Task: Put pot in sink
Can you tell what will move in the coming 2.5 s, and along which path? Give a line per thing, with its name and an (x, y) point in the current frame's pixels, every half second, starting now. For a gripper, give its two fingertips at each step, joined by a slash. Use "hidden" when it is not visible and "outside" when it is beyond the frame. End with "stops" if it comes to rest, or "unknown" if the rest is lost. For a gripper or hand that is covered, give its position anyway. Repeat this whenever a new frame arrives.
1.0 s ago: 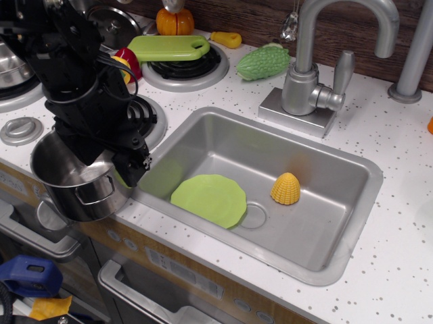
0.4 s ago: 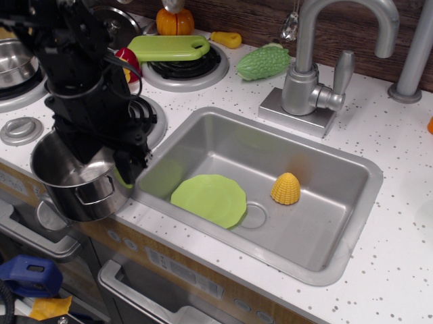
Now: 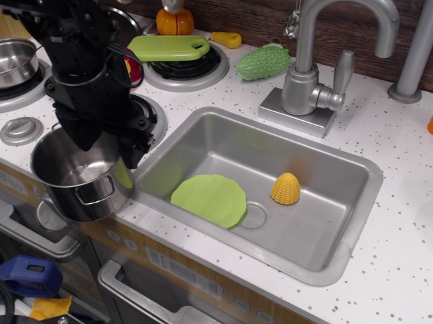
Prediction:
large steel pot: (82, 173) (82, 173) (78, 172) (80, 162) (133, 126) (190, 140)
black robot gripper: (86, 150)/(133, 168) (93, 160)/(135, 176) (96, 174)/(126, 187) (114, 172)/(125, 178) (164, 144)/(175, 149) (219, 153)/(229, 159)

